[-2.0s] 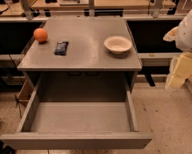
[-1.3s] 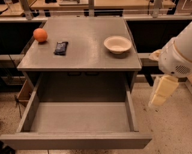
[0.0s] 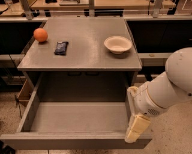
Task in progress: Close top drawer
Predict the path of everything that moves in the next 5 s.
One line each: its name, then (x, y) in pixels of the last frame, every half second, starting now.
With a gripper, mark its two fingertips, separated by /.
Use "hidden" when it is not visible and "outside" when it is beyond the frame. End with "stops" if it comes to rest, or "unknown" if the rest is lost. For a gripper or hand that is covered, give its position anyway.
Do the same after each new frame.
gray top drawer: (80, 112) (80, 112) (80, 112) (80, 112) (80, 112) (80, 105) (80, 100) (80, 97) stops
cream padded robot gripper: (128, 90)/(128, 141) (121, 97)/(118, 148) (110, 106)/(104, 153) (104, 108)/(97, 148) (98, 109)/(91, 142) (93, 112)/(90, 127) (92, 107)/(91, 113) (93, 102)/(93, 106) (95, 108)/(94, 111) (95, 113)/(94, 117) (94, 114)/(93, 118)

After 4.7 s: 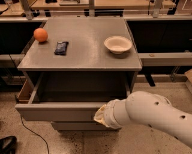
gray top drawer: (80, 97) (80, 97) (80, 97) (81, 97) (81, 96) (81, 93) (81, 90) (81, 89) (81, 88) (81, 87) (81, 86)
cream padded robot gripper: (95, 115)/(94, 119) (93, 114)/(92, 118) (93, 114)/(92, 117) (94, 112)/(93, 116) (95, 109)/(93, 113) (95, 107)/(94, 110) (97, 101)/(96, 105) (100, 98)/(99, 102) (104, 96)/(102, 99) (107, 93)/(105, 97) (108, 92)/(107, 96)

